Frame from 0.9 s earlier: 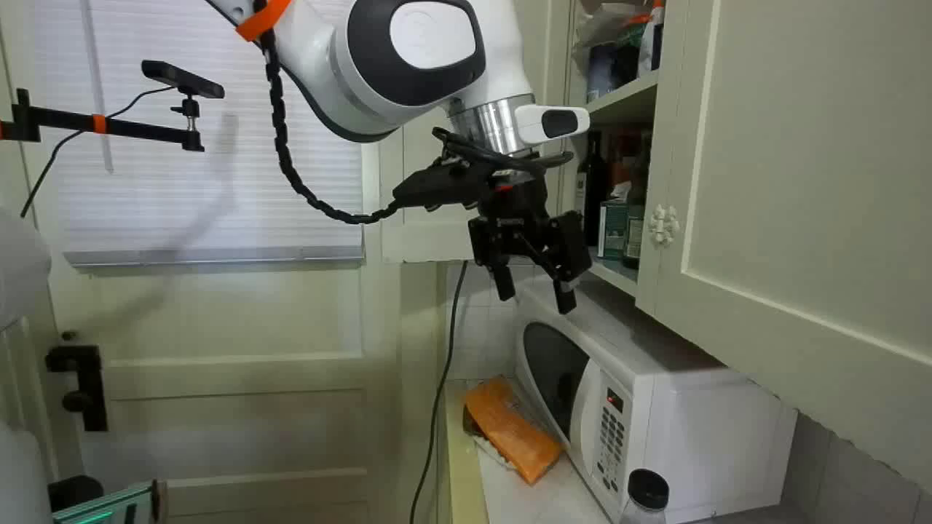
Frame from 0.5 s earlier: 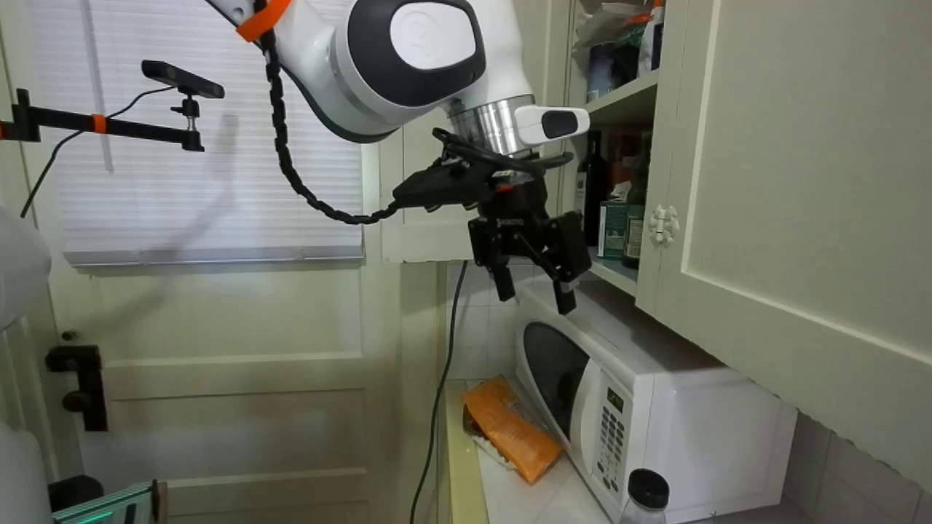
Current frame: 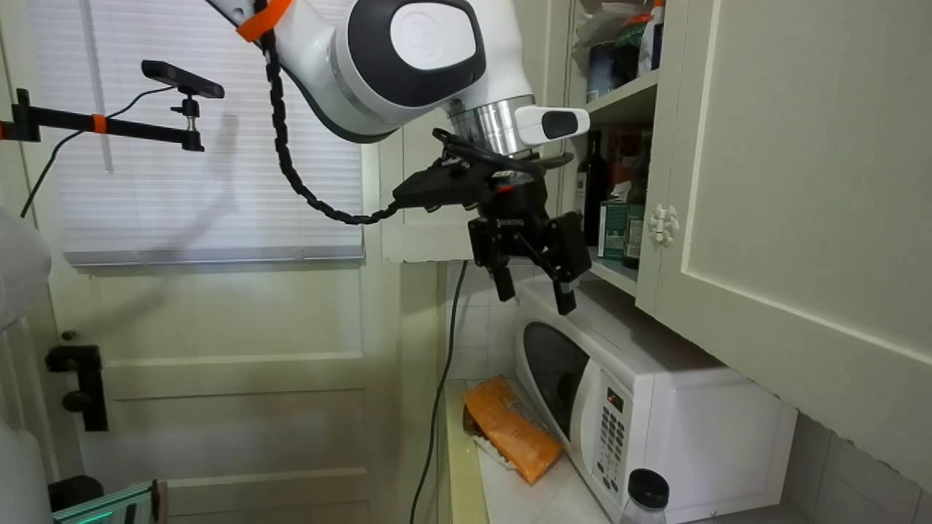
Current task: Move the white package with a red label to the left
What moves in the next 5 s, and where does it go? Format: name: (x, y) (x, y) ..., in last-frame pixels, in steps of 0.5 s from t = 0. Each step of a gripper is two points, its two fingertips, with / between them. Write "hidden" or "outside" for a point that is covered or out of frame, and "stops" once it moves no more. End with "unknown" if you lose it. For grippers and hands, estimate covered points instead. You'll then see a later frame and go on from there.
gripper: (568, 312)/(511, 301) (593, 345)/(539, 321) (639, 442)/(593, 382) outside/(627, 460) outside/(630, 516) outside/(629, 519) outside outside outside outside outside

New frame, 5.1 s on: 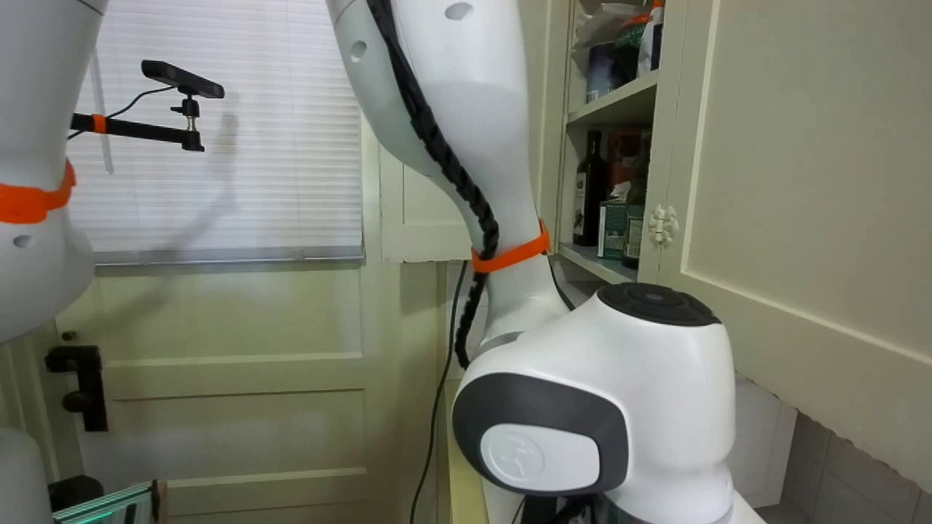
white package with red label: hidden hidden hidden hidden hidden hidden hidden hidden (600, 499) (554, 460) (530, 467)
gripper: outside outside outside outside outside outside outside outside (596, 467)/(595, 463) (544, 431)/(543, 428) (525, 457)/(523, 454)

